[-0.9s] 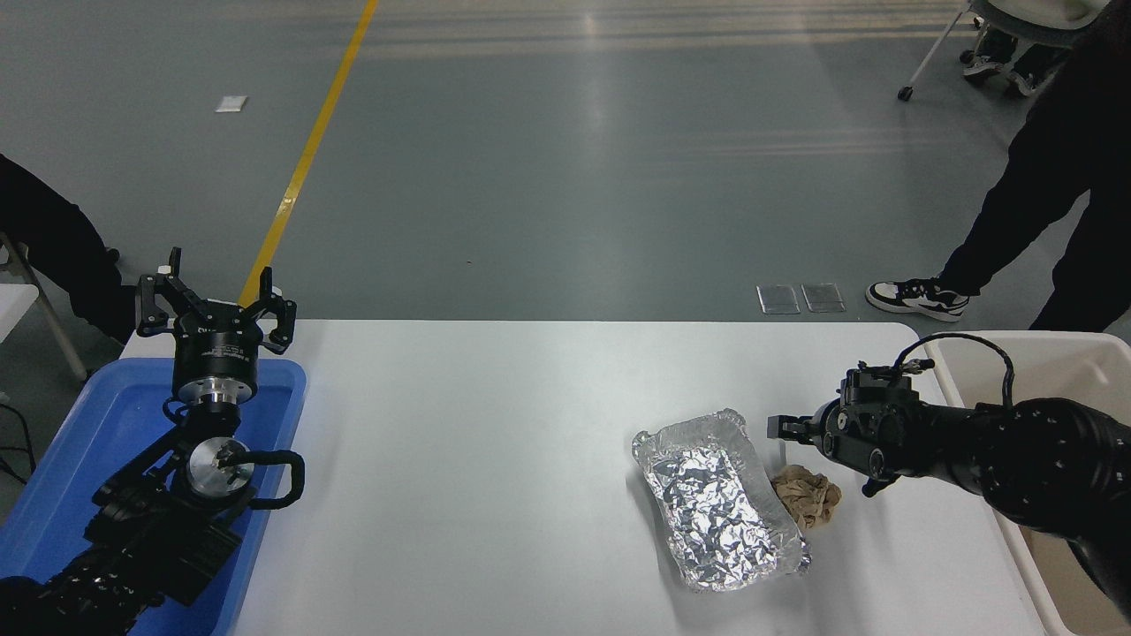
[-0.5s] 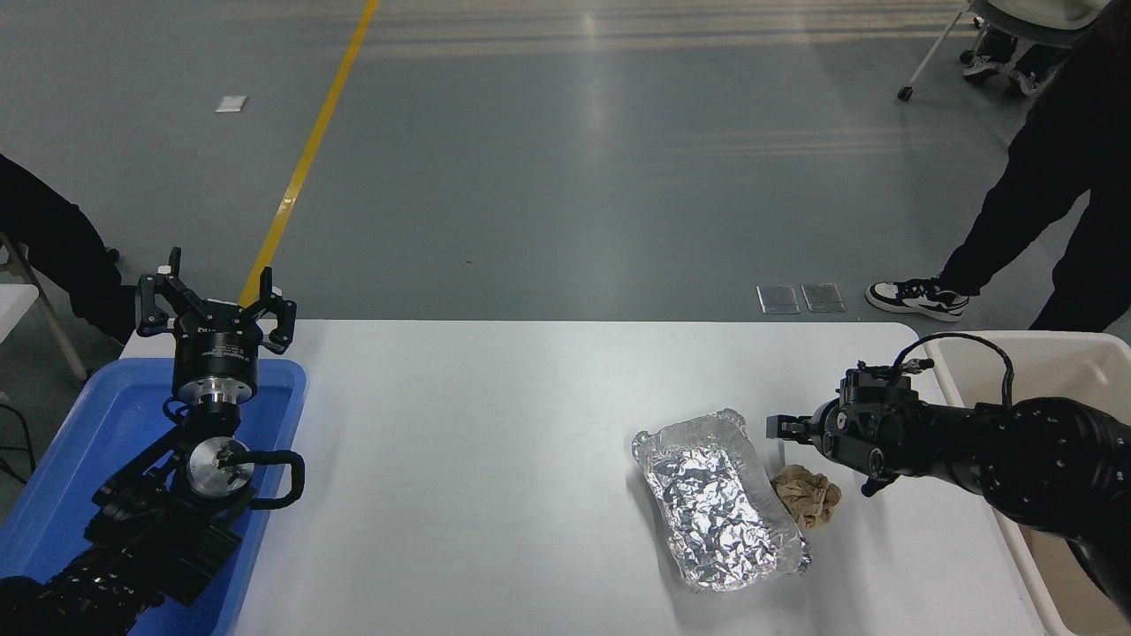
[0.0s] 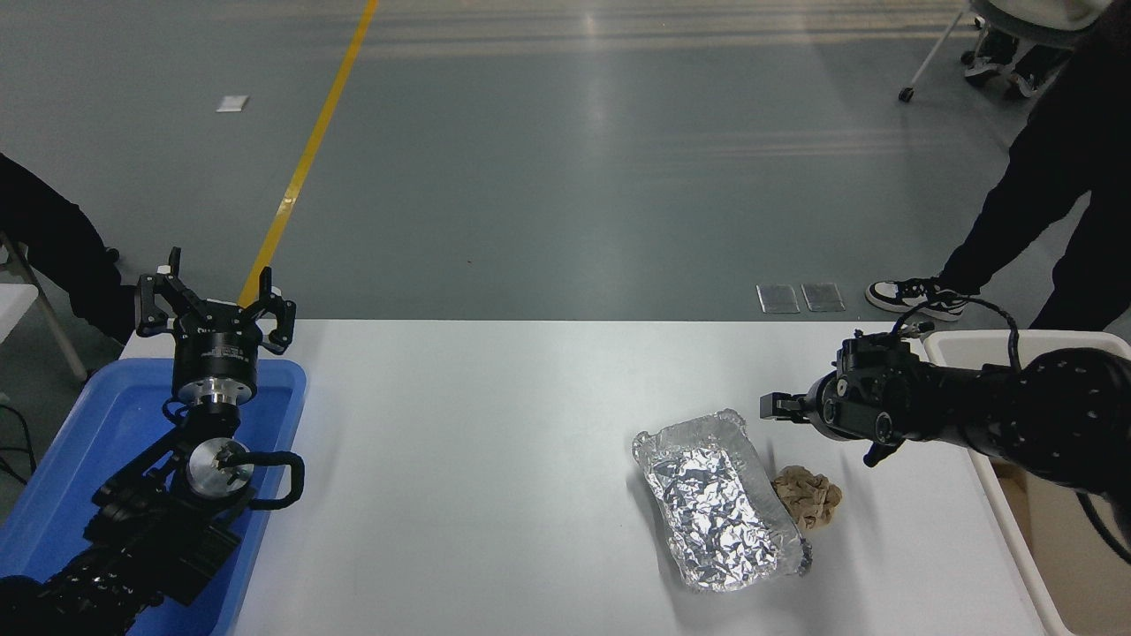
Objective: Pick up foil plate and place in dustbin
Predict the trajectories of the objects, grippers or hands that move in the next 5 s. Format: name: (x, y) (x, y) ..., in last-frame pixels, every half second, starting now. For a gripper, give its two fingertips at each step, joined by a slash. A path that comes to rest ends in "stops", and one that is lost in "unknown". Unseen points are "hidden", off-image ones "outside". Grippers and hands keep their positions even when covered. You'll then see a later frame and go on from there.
silver foil tray: (716, 502) (716, 502) (716, 502) (716, 502) (716, 502) (716, 502) (714, 503) (745, 474) (820, 401) (871, 333) (970, 320)
robot's right gripper: (786, 404)/(856, 409) (788, 346)/(870, 344) (749, 407)/(837, 382) (706, 434)/(784, 404) (707, 441)/(774, 418) (739, 459)/(777, 447) (751, 461)/(751, 461) (768, 437)/(768, 437) (861, 337)/(861, 337) (916, 265)/(916, 265) (1061, 247)/(1061, 247)

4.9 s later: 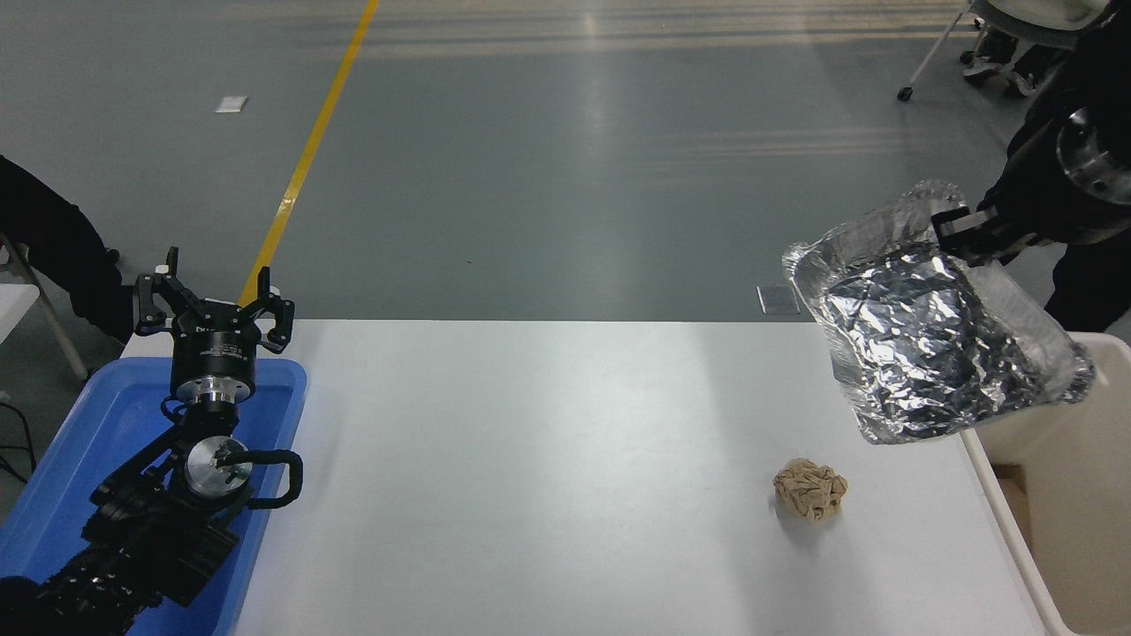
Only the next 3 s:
silver foil tray: (933, 316) (1122, 337) (1120, 424) (1088, 464) hidden hidden hidden
robot's right gripper: (1018, 251)/(1018, 251) outside outside (1121, 443)/outside (1093, 433)/outside (996, 368)/(1087, 377) (858, 394)/(948, 397)

